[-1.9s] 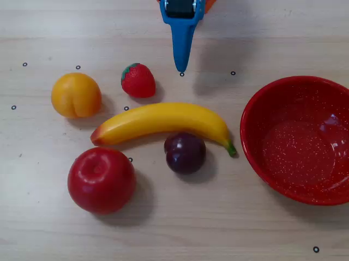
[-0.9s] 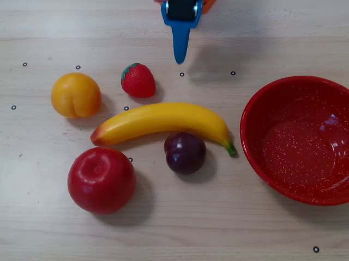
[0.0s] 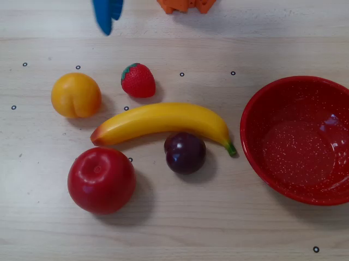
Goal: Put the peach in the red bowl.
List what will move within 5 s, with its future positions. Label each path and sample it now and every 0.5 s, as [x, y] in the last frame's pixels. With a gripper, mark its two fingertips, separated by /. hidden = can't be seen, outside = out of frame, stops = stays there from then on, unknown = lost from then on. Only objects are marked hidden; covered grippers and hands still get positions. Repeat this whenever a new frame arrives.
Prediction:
yellow-orange peach: [76, 95] [76, 95] [76, 96] [76, 96] [76, 98] [76, 96] [76, 96] [76, 96] [76, 97] [72, 92] [60, 75]
blue robot gripper: [107, 35]/[116, 20] [39, 85]/[76, 34] [47, 108]/[78, 50] [56, 131]/[79, 66] [64, 150]/[81, 79] [67, 151]/[84, 79] [66, 149]/[84, 79] [72, 143]/[84, 79] [75, 136]/[83, 80] [66, 124]/[79, 75] [46, 106]/[74, 59]

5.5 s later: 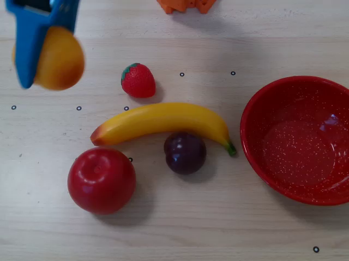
yellow-orange peach: [49, 58] [175, 27] [290, 41] [316, 94] [317, 150] [331, 155] [325, 157] [326, 157] [327, 156] [327, 158] [326, 159]
blue robot gripper: [26, 88]/[68, 44] [167, 54]/[171, 19] [309, 67]/[267, 30] [345, 108]/[290, 82] [339, 126]/[293, 103] [274, 112]/[268, 109] [218, 79]/[217, 75] [195, 74]/[195, 70] [173, 68]/[173, 65] stops

